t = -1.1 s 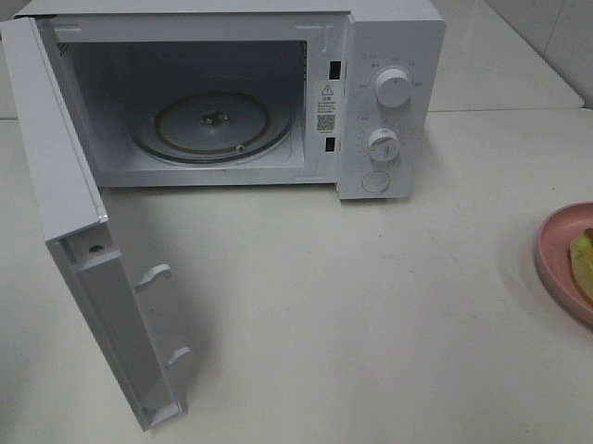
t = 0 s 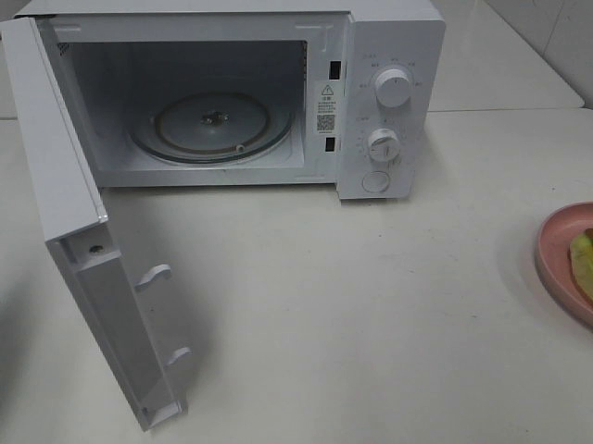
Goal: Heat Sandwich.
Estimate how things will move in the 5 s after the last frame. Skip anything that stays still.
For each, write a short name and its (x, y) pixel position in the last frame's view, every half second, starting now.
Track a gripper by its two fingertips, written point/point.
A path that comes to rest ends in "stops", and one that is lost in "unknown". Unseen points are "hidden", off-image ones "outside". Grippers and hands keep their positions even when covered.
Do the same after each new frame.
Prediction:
white microwave door: (82, 209) (82, 209) (85, 208) (118, 190) (159, 168) (183, 139) (189, 122) (191, 117) (191, 114) stops
black robot gripper: outside outside (37, 155)/(48, 222) (83, 152)/(100, 216) (140, 149)/(165, 208) (207, 127)/(244, 177) (246, 99)/(290, 143) (271, 97)/(316, 139) (283, 97)/(327, 137) (292, 93)/(335, 133) (300, 96)/(341, 134)

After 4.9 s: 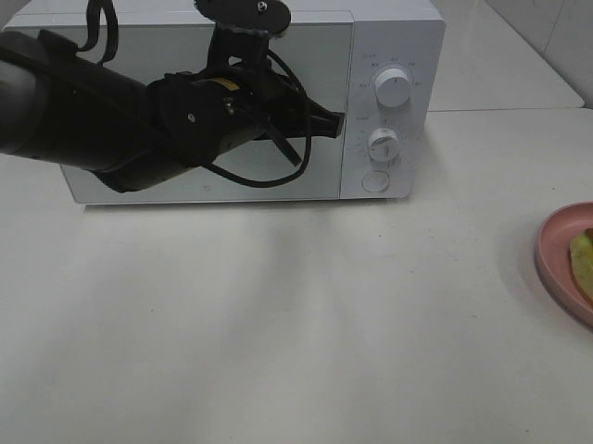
black robot gripper: (299, 85)/(343, 123) (301, 140)/(332, 176) (309, 181)/(322, 213) (178, 160)/(196, 210) (59, 147)/(80, 210) outside outside outside outside outside outside

